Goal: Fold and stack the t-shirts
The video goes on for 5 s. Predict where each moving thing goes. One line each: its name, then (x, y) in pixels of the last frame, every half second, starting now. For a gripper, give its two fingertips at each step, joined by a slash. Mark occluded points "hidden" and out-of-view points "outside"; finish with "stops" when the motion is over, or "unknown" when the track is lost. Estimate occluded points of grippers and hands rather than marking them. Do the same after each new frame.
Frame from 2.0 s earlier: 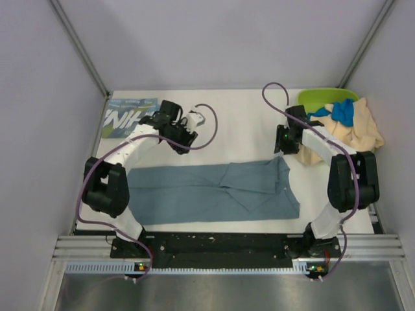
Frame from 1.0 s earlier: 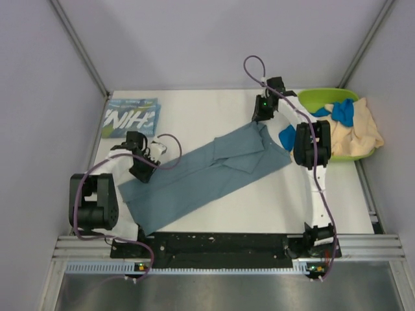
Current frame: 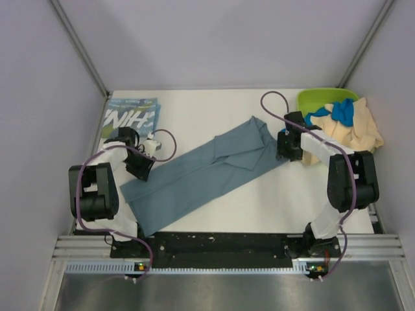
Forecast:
grey-blue t-shirt: (202, 176) (199, 174) (213, 161) (222, 165) (222, 165) (222, 165) (222, 165) (223, 164) (226, 157) (227, 147) (228, 143)
robot's left gripper: (141, 177)/(147, 180) (145, 183)/(145, 183) (174, 196)/(174, 196) (185, 209)/(185, 217) (183, 205)/(182, 215) (186, 219)/(179, 231) (184, 220)/(180, 227) (183, 223)/(183, 223) (193, 194)/(193, 194) (205, 150)/(205, 150) (208, 144)/(208, 144)
robot's right gripper: (279, 158)/(290, 160) (275, 151)/(276, 151) (262, 112)/(262, 112) (259, 102)/(266, 104) (248, 109)/(260, 101) (242, 223)/(234, 203) (247, 241)/(237, 229) (235, 235)/(234, 235) (237, 207)/(237, 206) (250, 161)/(250, 161) (254, 151)/(254, 151)

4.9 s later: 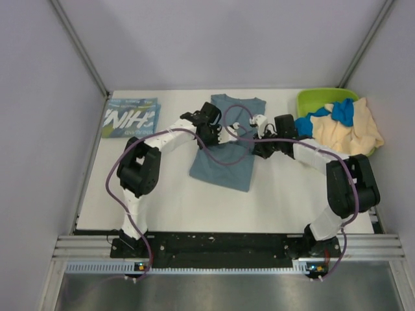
grey-blue t-shirt: (228, 143) (229, 141) (229, 141) (229, 141) (229, 141) (227, 151) (225, 165) (225, 169) (224, 163) (226, 162) (228, 161)
robot's left gripper: (208, 145)/(208, 145) (207, 141)/(207, 142) (193, 114)/(196, 120) (199, 164)/(198, 176) (197, 170)/(196, 178) (192, 177)/(192, 177) (184, 186)/(184, 186) (199, 141)/(199, 141) (201, 135)/(201, 135) (198, 123)/(202, 129) (204, 129)/(204, 129)
robot's right gripper: (253, 152)/(253, 152) (254, 148)/(255, 147) (262, 136)/(269, 131) (245, 188)/(245, 174) (245, 187)/(244, 182) (246, 191)/(246, 190) (254, 196)/(254, 195) (260, 156)/(261, 156) (258, 146)/(259, 146) (262, 147)/(265, 145) (265, 140)/(270, 139)

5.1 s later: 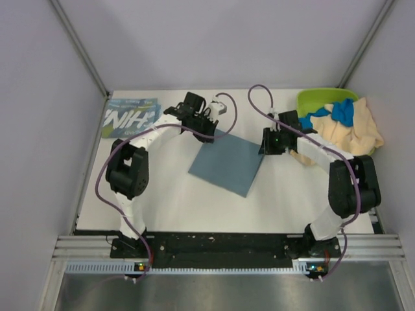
grey-blue t-shirt: (228, 161) (229, 156) (229, 155) (232, 156) (199, 130) (168, 117) (152, 116) (139, 113) (132, 109) (127, 111) (122, 114)
robot's left gripper: (213, 141)/(213, 141) (202, 140)/(206, 141) (198, 151)/(208, 149) (213, 152)/(213, 152) (183, 121)/(183, 121) (157, 103)/(157, 103) (139, 101)/(139, 101) (120, 95)/(120, 95) (106, 92)/(106, 92) (93, 88)/(111, 93) (148, 114)/(159, 121)
robot's right gripper: (259, 153)/(264, 153) (253, 140)/(258, 141) (255, 148)/(265, 149) (255, 153)/(266, 154) (263, 143)/(284, 143) (269, 146)/(290, 144) (271, 147)/(293, 145) stops

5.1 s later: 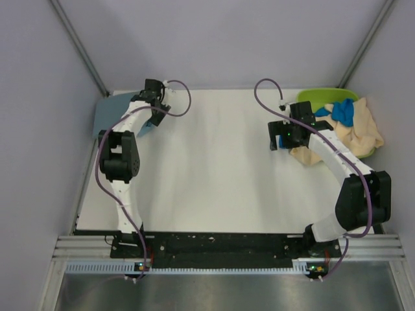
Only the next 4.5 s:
grey-blue t-shirt: (121, 114) (121, 114) (125, 118) stops
robot's left gripper: (146, 117)/(155, 123) (143, 123)/(143, 123) (147, 123)/(147, 123) (163, 144)/(167, 150) (166, 152)/(166, 152) (143, 144)/(143, 144) (162, 147)/(169, 158) (160, 165)/(176, 178) (139, 162)/(160, 164) (136, 160)/(158, 161)
robot's right gripper: (272, 147)/(294, 144) (271, 148)/(293, 144) (271, 148)/(293, 145) (270, 149)/(292, 145) (270, 149)/(292, 145) (270, 149)/(292, 145) (271, 147)/(293, 143) (268, 151)/(289, 148) (274, 156)/(296, 154) (278, 158)/(301, 156)

